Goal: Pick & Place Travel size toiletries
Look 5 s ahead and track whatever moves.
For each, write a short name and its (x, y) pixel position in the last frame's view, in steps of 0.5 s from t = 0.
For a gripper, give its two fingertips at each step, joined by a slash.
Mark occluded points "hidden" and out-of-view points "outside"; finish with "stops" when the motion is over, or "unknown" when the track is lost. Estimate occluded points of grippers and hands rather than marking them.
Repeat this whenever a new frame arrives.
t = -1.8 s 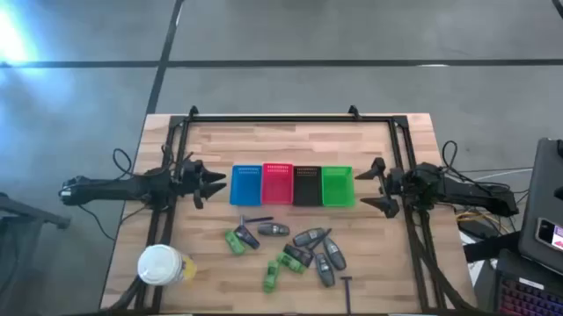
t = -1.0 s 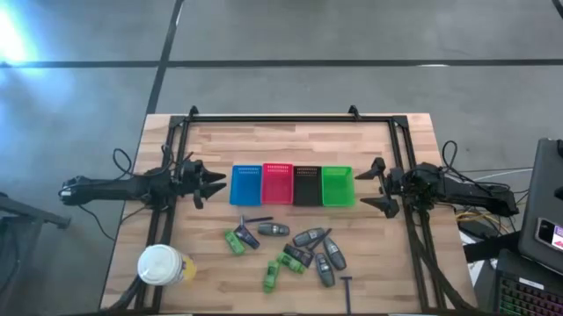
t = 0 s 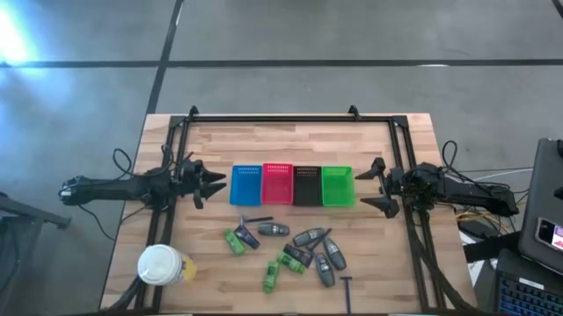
dark blue razor: (347, 293) (347, 293) (347, 293) (347, 293) (347, 293) (347, 293) (347, 293) (349, 293) (351, 294) (350, 288) (346, 248)
robot's right gripper: (360, 199)/(354, 179) (360, 199)/(354, 179) (361, 189)/(354, 189) (370, 180)/(357, 182) (355, 191)/(351, 201) (350, 260)/(368, 261) (341, 290)/(362, 284) (343, 296)/(360, 289) (350, 294)/(356, 291) (350, 289)/(352, 289) (348, 269)/(349, 269)

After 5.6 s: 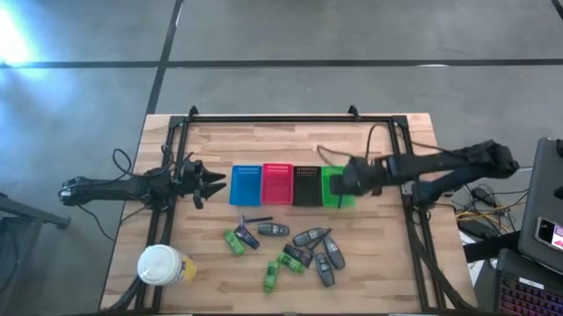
robot's right gripper: (339, 191)/(341, 191) (339, 186)/(341, 186) (332, 188)/(339, 188) (317, 194)/(324, 185) (314, 194)/(318, 183) (319, 213)/(318, 203) (330, 249)/(322, 240) (324, 255)/(317, 245) (321, 254)/(314, 244) (323, 247)/(318, 241) (319, 244)/(318, 243)

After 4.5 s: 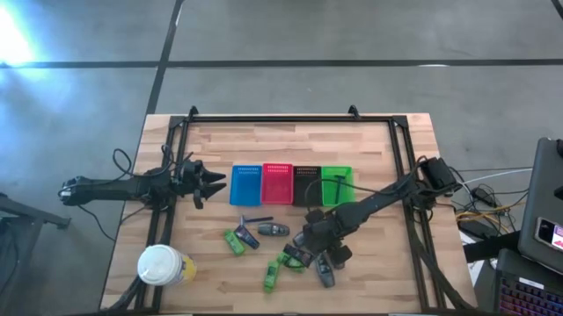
dark blue razor: (318, 241) (318, 241) (329, 209) (336, 189) stops
robot's left gripper: (225, 177)/(226, 185) (225, 177)/(226, 185) (225, 177)/(226, 185) (225, 177)/(226, 185) (225, 177)/(226, 185) (225, 177)/(226, 185) (225, 177)/(226, 185) (225, 177)/(226, 185) (224, 172)/(223, 173) (225, 180)/(224, 184) (240, 216)/(241, 225)
robot's right gripper: (323, 247)/(318, 241) (319, 244)/(318, 243) (329, 223)/(330, 221) (334, 180)/(336, 181) (333, 186)/(336, 186) (328, 186)/(335, 186) (324, 193)/(330, 187) (332, 203)/(338, 196) stops

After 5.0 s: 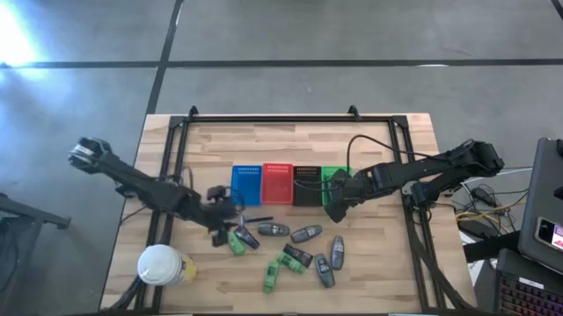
dark blue razor: (255, 220) (255, 220) (255, 220) (256, 220) (257, 220) (257, 220) (261, 215) (275, 182) (282, 178) (287, 182) (289, 184)
robot's left gripper: (240, 216)/(241, 225) (257, 223)/(258, 231) (256, 219)/(258, 227) (256, 217)/(257, 229) (257, 221)/(257, 228) (257, 223)/(257, 224) (261, 215)/(261, 217) (271, 181)/(272, 182) (278, 178)/(278, 179) (285, 182)/(286, 183) (287, 180)/(288, 181)
robot's right gripper: (333, 204)/(339, 198) (334, 204)/(340, 198) (334, 204)/(339, 196) (335, 204)/(340, 196) (335, 203)/(340, 195) (334, 202)/(339, 195) (323, 205)/(326, 199) (300, 185)/(305, 178) (290, 179)/(293, 170) stops

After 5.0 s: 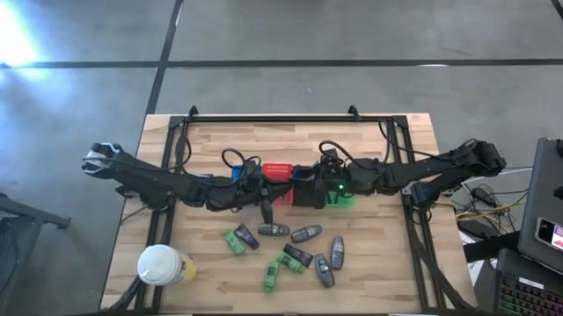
dark blue razor: (289, 184) (289, 185) (293, 184) (320, 185) (338, 187) stops
robot's left gripper: (287, 180)/(288, 181) (288, 180)/(288, 181) (287, 179)/(289, 183) (275, 181)/(282, 191) (264, 183)/(272, 193) (262, 184)/(270, 194) (248, 201)/(254, 212) (236, 216)/(239, 229) stops
robot's right gripper: (290, 179)/(292, 172) (290, 178)/(291, 174) (291, 177)/(291, 176) (320, 176)/(321, 176) (339, 177)/(340, 177) (336, 185)/(340, 184) (331, 185)/(340, 182) (331, 190)/(341, 185) stops

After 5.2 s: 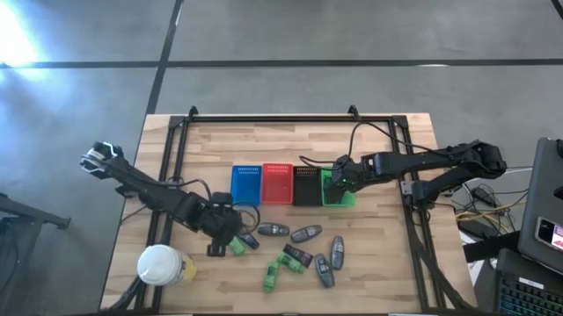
robot's left gripper: (236, 223)/(235, 238) (236, 239)/(230, 252) (238, 237)/(229, 254) (240, 234)/(231, 249) (237, 236)/(228, 250) (236, 238)/(230, 248) (231, 237)/(229, 246) (248, 201)/(254, 204) (251, 184)/(258, 186) (248, 184)/(257, 185) (250, 189)/(260, 194)

